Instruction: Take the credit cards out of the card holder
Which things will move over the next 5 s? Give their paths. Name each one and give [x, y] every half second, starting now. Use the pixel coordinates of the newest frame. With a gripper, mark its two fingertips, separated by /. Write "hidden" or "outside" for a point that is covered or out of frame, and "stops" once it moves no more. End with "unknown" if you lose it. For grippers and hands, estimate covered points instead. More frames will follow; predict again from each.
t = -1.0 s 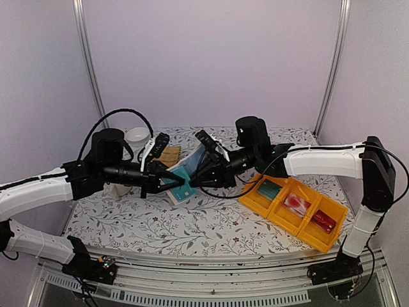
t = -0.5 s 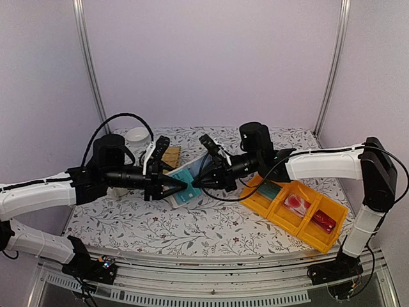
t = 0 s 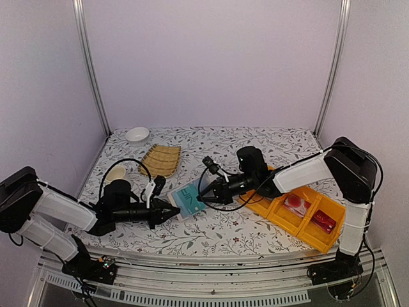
blue-lined card holder: [189, 198] [193, 199] [192, 199] [193, 199] [193, 203] [193, 205] [194, 205] [195, 206] [198, 208] stops
teal credit card: [191, 199] [194, 200] [205, 186] [232, 168] [270, 170] [271, 184] stops
robot's left gripper: [179, 209]/[179, 210] [185, 208]/[187, 211] [185, 207]/[185, 207] [186, 206]/[186, 207] [184, 212]/[184, 213] [184, 214]/[184, 215] [184, 215]/[184, 215] [184, 215]/[184, 215] [184, 217]/[185, 217] [167, 181]/[184, 189] [97, 141]/[121, 137]
robot's right gripper: [199, 198]/[199, 198] [200, 201]/[200, 200] [213, 187]/[213, 187] [250, 139]/[251, 139] [274, 167]/[275, 167] [275, 180]/[275, 179] [272, 182]/[274, 181] [274, 177]/[279, 172] [269, 145]/[275, 139] [282, 126]/[303, 119] [323, 133]/[346, 137]

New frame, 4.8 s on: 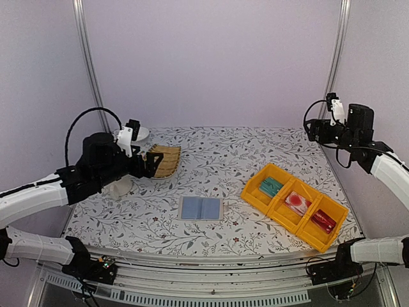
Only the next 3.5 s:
robot's left gripper: [139, 148]/[162, 155] [83, 164]/[107, 158] [77, 170]/[100, 164] [82, 169]/[105, 166] [91, 172]/[114, 173] [88, 156]/[111, 155] [87, 162]/[110, 161] [87, 162]/[110, 161]
robot's right gripper: [305, 123]/[327, 123] [327, 154]/[350, 159] [320, 161]/[342, 164] [314, 157]/[335, 158] stops

